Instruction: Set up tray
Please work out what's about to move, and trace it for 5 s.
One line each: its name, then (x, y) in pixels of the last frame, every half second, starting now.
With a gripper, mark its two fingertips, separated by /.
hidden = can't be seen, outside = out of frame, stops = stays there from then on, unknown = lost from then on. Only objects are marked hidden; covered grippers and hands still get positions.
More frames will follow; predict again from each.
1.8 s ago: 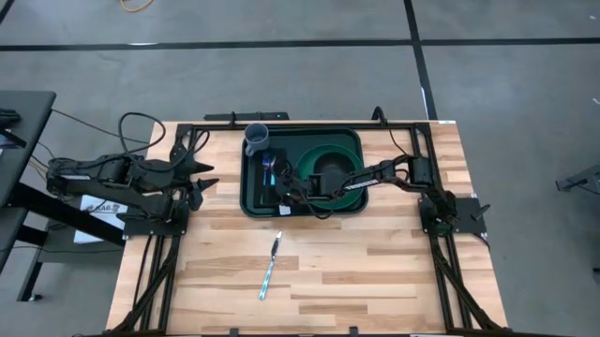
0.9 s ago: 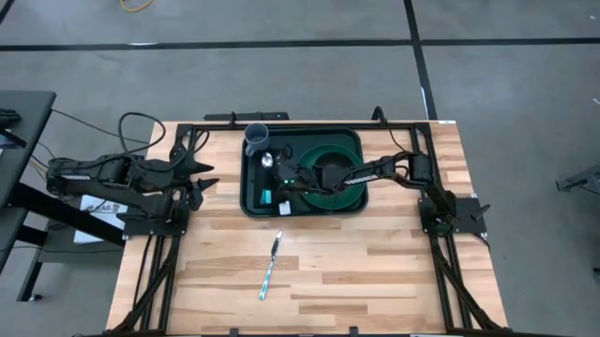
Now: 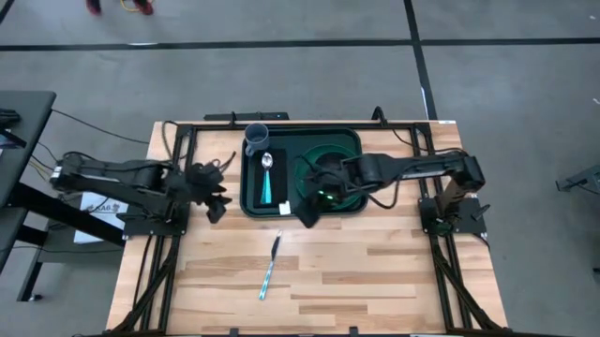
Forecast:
knife with teal handle: (271, 265) (271, 265) (271, 265) (271, 265) (271, 265) (271, 265) (271, 264) (271, 262) (271, 261) (270, 245) (277, 196)
robot's left gripper: (227, 190)/(232, 199) (247, 218)/(254, 224) (252, 246)/(261, 250) (260, 256)/(270, 260) (263, 268)/(273, 272) (266, 274)/(276, 278) (264, 273)/(274, 277) (265, 275)/(268, 276) (265, 275)/(266, 275) (268, 262)/(268, 262) (275, 207)/(275, 207)
robot's right gripper: (304, 206)/(306, 204) (341, 219)/(342, 216) (368, 223)/(369, 220) (376, 223)/(376, 220) (376, 223)/(376, 220) (377, 223)/(377, 220) (378, 223)/(378, 220) (378, 223)/(378, 220) (378, 223)/(378, 220) (379, 222)/(379, 219) (382, 222)/(382, 218)

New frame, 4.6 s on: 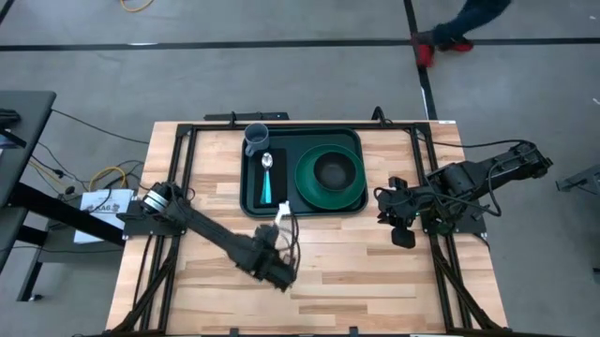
knife with teal handle: (269, 241) (279, 184) (280, 165) (279, 168) (278, 172) stops
robot's left gripper: (267, 253)/(268, 253) (275, 197)/(276, 197) (280, 174)/(281, 174) (279, 182)/(280, 182) (278, 180)/(279, 180) (276, 180)/(280, 180) (284, 176)/(289, 177) (297, 161)/(302, 163) (290, 154)/(295, 156) (284, 158)/(289, 159) (283, 161)/(288, 162)
robot's right gripper: (379, 222)/(379, 219) (384, 221)/(384, 217) (393, 210)/(393, 207) (395, 205)/(395, 203) (394, 204)/(394, 201) (394, 204)/(394, 201) (393, 205)/(392, 202) (408, 206)/(406, 203) (427, 218)/(424, 215) (427, 223)/(424, 220) (388, 226)/(386, 223)

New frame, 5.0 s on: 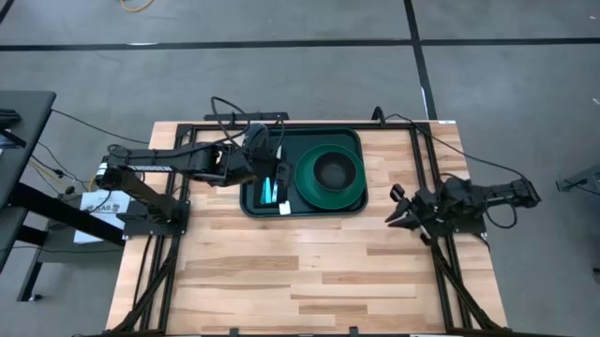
robot's left gripper: (283, 161)/(288, 162) (275, 160)/(280, 162) (266, 159)/(269, 163) (233, 167)/(234, 173) (221, 194)/(219, 201) (222, 198)/(221, 204) (233, 200)/(232, 206) (235, 194)/(235, 200) stops
robot's right gripper: (388, 226)/(386, 223) (376, 204)/(375, 201) stops

